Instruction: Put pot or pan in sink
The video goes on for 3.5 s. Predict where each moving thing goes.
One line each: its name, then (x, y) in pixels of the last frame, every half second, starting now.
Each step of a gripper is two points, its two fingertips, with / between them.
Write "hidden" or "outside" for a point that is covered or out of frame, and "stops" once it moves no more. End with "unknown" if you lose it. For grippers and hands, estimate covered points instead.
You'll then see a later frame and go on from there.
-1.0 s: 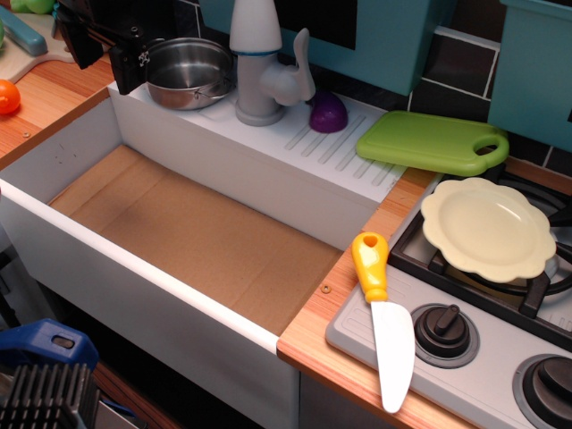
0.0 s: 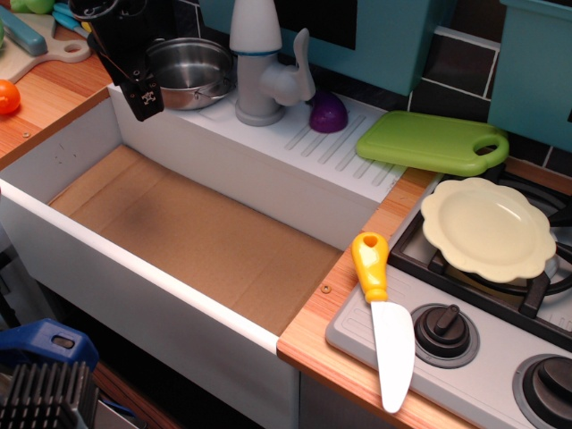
steel pot: (186, 73) (186, 73) (186, 73) (186, 73) (184, 73) (170, 80) (148, 90) (110, 128)
black robot gripper: (149, 115)/(127, 82) (167, 88)/(149, 59) (196, 93)/(171, 67) (206, 107)/(180, 80) (211, 113)/(178, 84) (197, 119)/(176, 95) (180, 115)/(166, 105) (156, 149)/(141, 134)

